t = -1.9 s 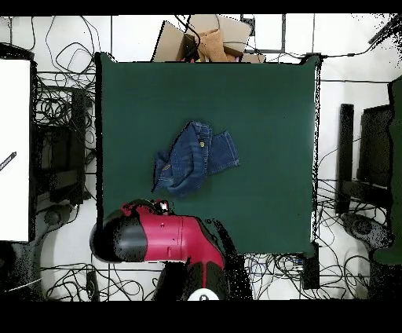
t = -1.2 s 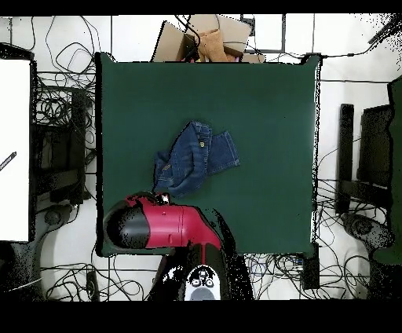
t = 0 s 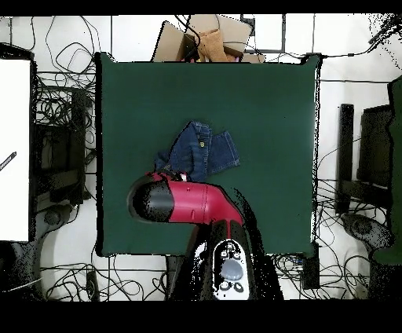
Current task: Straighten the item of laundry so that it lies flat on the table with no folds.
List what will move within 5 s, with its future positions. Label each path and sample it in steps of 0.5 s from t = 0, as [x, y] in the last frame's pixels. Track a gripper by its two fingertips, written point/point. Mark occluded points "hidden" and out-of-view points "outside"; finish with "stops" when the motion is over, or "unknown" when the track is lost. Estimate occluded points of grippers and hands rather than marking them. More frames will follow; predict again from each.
gripper: [164, 177]/[178, 176] [172, 166]/[185, 165] [176, 160]/[189, 160] [171, 161]/[183, 160] [170, 159]/[182, 158] [179, 149]/[192, 148] [180, 147]/[193, 146] [180, 149]/[193, 149] [184, 148]/[196, 148] [193, 146]/[206, 147] [193, 146]/[205, 147]

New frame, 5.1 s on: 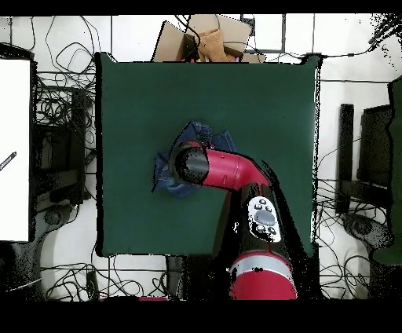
gripper: [192, 146]/[205, 147] [191, 147]/[204, 148] [191, 147]/[203, 147] [187, 146]/[199, 146] [185, 142]/[198, 143] [188, 142]/[200, 142] [189, 148]/[201, 148] [186, 153]/[198, 153] [186, 152]/[198, 152] [190, 152]/[190, 152] [187, 151]/[187, 151]

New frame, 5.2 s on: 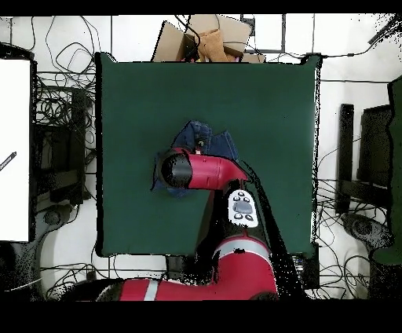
blue denim jeans: [193, 160] [193, 161] [193, 162] [193, 162] [191, 161] [189, 161] [185, 160] [182, 160] [180, 160] [179, 162] [179, 164]
gripper: [187, 152]/[187, 152] [187, 155]/[187, 155] [187, 159]/[187, 159] [186, 158]/[186, 158] [181, 157]/[181, 157] [175, 160]/[175, 160] [168, 161]/[168, 161] [161, 162]/[161, 162] [153, 163]/[153, 163] [150, 167]/[150, 167] [149, 173]/[149, 173]

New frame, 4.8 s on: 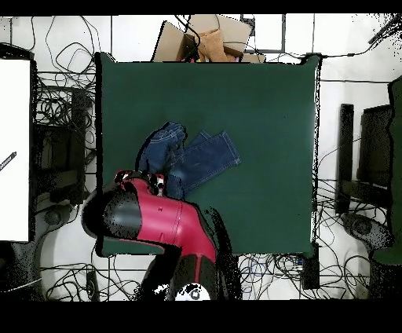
blue denim jeans: [179, 163] [180, 166] [179, 171] [173, 180] [166, 189] [162, 192] [158, 194] [146, 199] [148, 197] [164, 191] [180, 185]
gripper: [149, 171]/[149, 171] [150, 176]/[150, 176] [148, 183]/[148, 183] [141, 197]/[141, 197] [132, 207]/[132, 207] [132, 208]/[132, 208] [123, 211]/[123, 211] [103, 216]/[103, 216] [110, 209]/[110, 209] [152, 191]/[152, 191] [178, 184]/[178, 184]

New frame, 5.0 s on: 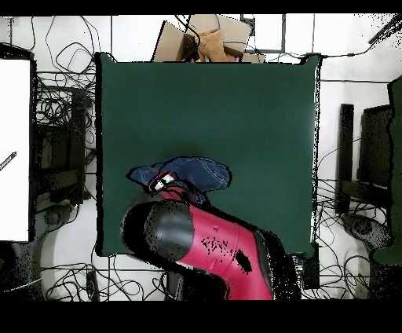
blue denim jeans: [180, 185] [188, 181] [192, 177] [200, 176] [207, 172] [210, 170] [216, 167] [225, 165] [237, 160] [243, 152] [244, 144]
gripper: [178, 184]/[178, 184] [192, 176]/[192, 176] [197, 171]/[197, 171] [210, 167]/[210, 167] [224, 160]/[224, 160] [226, 156]/[226, 156] [233, 152]/[233, 152] [255, 147]/[255, 147] [268, 141]/[268, 141] [271, 127]/[271, 127] [276, 112]/[276, 112]

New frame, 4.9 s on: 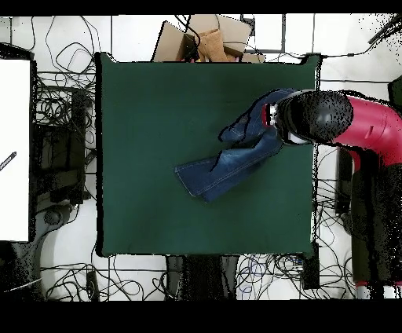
gripper: [275, 113]/[275, 113] [276, 112]/[276, 112] [278, 117]/[278, 117] [279, 126]/[279, 126] [278, 127]/[278, 127] [278, 127]/[278, 127] [277, 127]/[277, 127] [271, 127]/[286, 126] stops

